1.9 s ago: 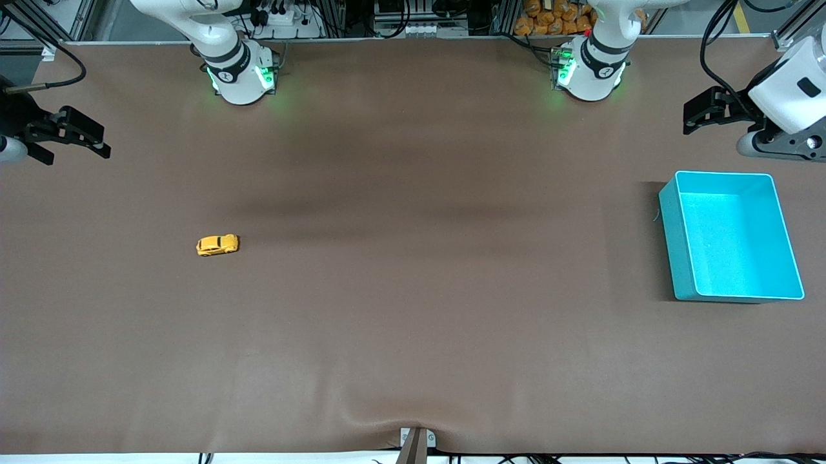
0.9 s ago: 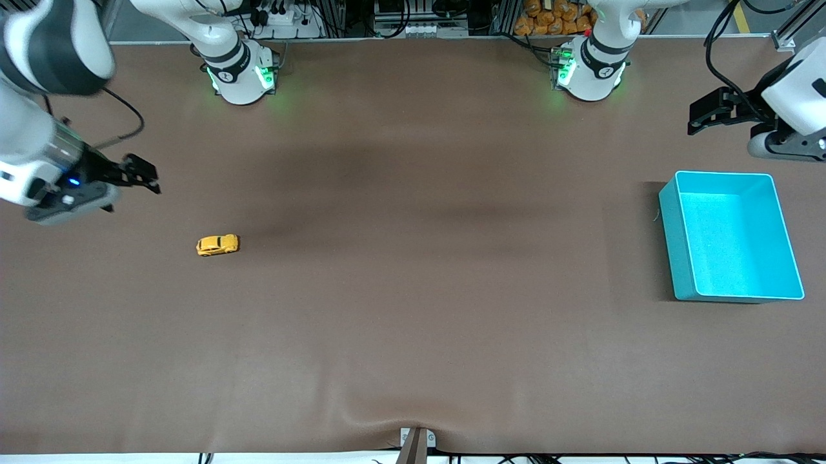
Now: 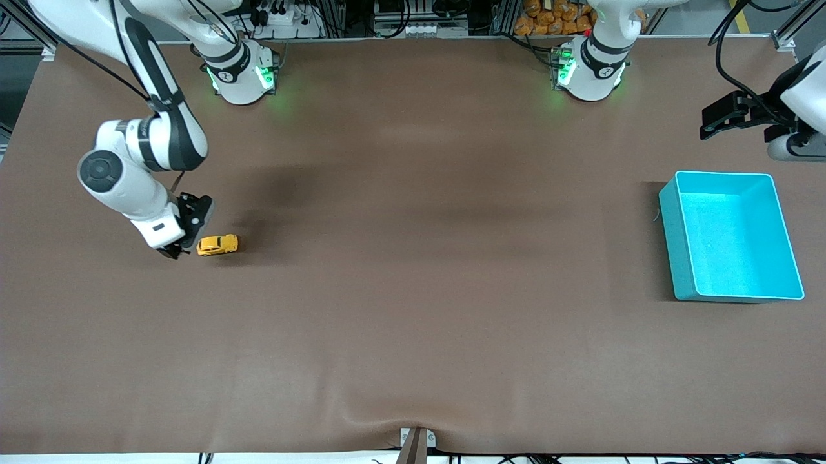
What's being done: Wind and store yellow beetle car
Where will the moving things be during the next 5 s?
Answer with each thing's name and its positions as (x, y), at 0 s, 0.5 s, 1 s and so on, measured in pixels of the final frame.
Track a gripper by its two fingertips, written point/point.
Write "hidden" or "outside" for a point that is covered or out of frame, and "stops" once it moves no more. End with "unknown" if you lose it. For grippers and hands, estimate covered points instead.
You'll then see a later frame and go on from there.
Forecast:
yellow beetle toy car: (217, 245) (217, 245) (217, 245) (217, 245) (217, 245) (217, 245) (214, 246) (212, 246) (202, 247) (191, 247) (176, 249)
robot's right gripper: (186, 251)/(201, 220) (204, 255)/(211, 229) (208, 254)/(212, 234) (211, 253)/(215, 236) (211, 252)/(214, 239) (211, 252)/(214, 239) (209, 252)/(211, 239) (206, 253)/(209, 239) (195, 254)/(198, 240) (184, 255)/(187, 241) (169, 255)/(173, 242)

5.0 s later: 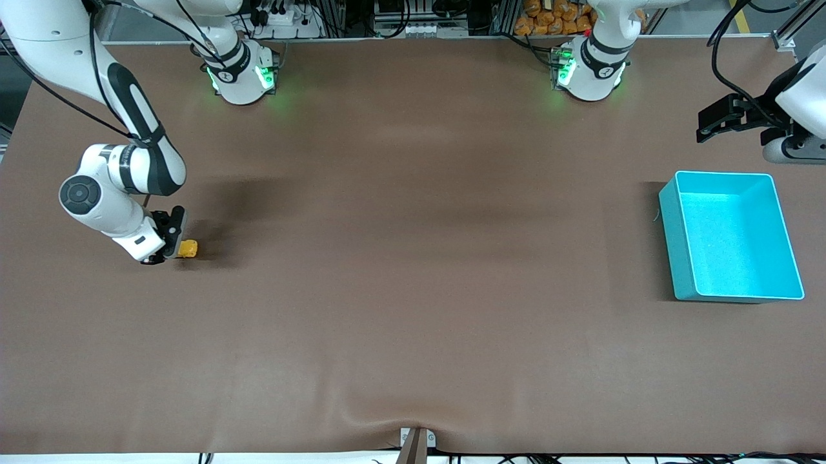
yellow beetle toy car: (177, 249) (166, 249) (156, 249) (147, 250) (147, 248) (176, 247) (314, 248) (498, 241) (613, 229) (639, 224) (639, 224)
robot's left gripper: (701, 137)/(760, 139) (701, 137)/(760, 139) (701, 138)/(759, 140) (699, 145)/(757, 147) (699, 147)/(756, 150) (699, 149)/(757, 151) (699, 149)/(757, 151) (698, 151)/(755, 152) (691, 163)/(746, 163) (684, 211)/(734, 197) (657, 262)/(691, 235)
robot's right gripper: (170, 255)/(174, 242) (159, 256)/(162, 242) (148, 256)/(151, 242) (139, 256)/(143, 243) (141, 258)/(146, 241) (130, 267)/(138, 235) (124, 270)/(134, 237) (104, 274)/(117, 238) (81, 272)/(101, 236) (59, 275)/(89, 239) (75, 243)/(117, 218)

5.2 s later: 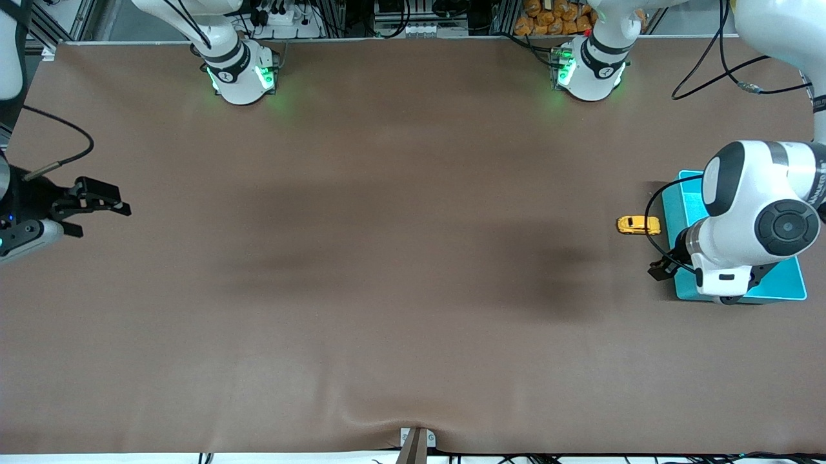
yellow beetle toy car: (639, 224) (639, 224) (639, 224) (639, 224) (639, 224) (639, 224) (638, 226) (639, 229) (660, 233) (696, 236) (728, 230)
robot's left gripper: (656, 266)/(684, 237) (642, 256)/(661, 224) (647, 252)/(656, 219) (642, 248)/(647, 216) (636, 244)/(640, 212) (639, 245)/(643, 213) (638, 238)/(640, 219) (640, 238)/(641, 223) (661, 243)/(664, 226) (699, 247)/(705, 229) (726, 237)/(738, 224)
robot's right gripper: (84, 230)/(128, 210) (52, 211)/(104, 199) (61, 192)/(111, 185) (59, 172)/(109, 167) (58, 167)/(108, 161) (54, 166)/(105, 161) (50, 164)/(102, 159) (47, 163)/(98, 159) (41, 162)/(93, 159) stops

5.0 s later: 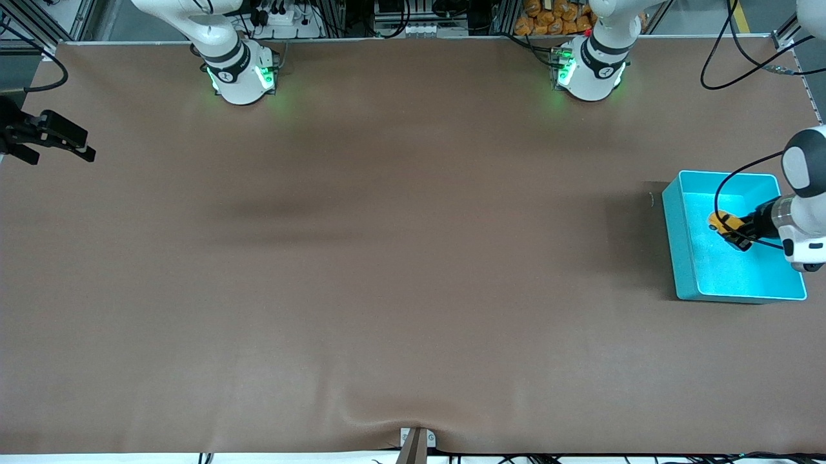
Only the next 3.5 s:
yellow beetle toy car: (729, 229) (747, 235) (729, 244) (720, 247) (715, 250) stops
robot's left gripper: (727, 237)/(740, 224) (741, 240)/(759, 234) (720, 249)/(737, 245) (712, 249)/(730, 247) (708, 251)/(733, 247) (720, 259)/(758, 253) (759, 254)/(808, 247) (773, 206)/outside

